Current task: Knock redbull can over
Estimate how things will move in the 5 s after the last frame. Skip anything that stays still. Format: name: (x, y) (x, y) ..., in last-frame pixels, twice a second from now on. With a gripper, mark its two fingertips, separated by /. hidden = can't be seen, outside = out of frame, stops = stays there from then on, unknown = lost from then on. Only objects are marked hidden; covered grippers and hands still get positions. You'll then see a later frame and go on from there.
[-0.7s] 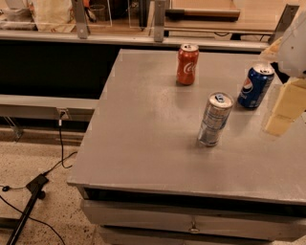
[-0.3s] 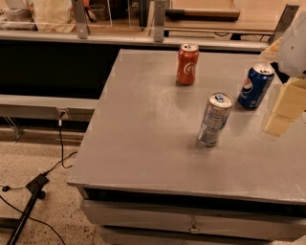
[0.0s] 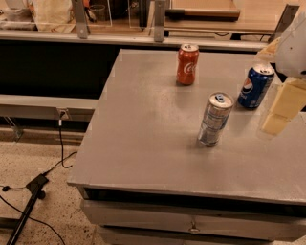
robot gripper with yellow fingers: (252, 60)/(264, 135) (248, 65)/(260, 132) (238, 72)/(252, 130) (228, 79)/(243, 129) (224, 86)/(235, 124) (230, 78)/(248, 131) (227, 82)/(246, 139) (222, 85)/(241, 147) (217, 84)/(233, 148) (213, 91)/(221, 138) (215, 96)/(212, 125)

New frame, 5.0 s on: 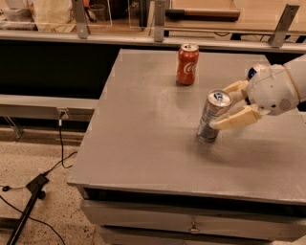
silver Red Bull can: (214, 115) (212, 114) (209, 112) (199, 111) (199, 111) (215, 106) (227, 105) (224, 110) (223, 118) (225, 126) (230, 130)
robot gripper with yellow fingers: (215, 96)/(212, 125) (212, 95)/(208, 125) (208, 93)/(205, 125) (196, 93)/(197, 127) (192, 95)/(198, 126) (208, 93)/(212, 121) (219, 92)/(225, 120) (213, 97)/(223, 124) (206, 92)/(230, 133) (209, 82)/(245, 139) (230, 73)/(266, 136)

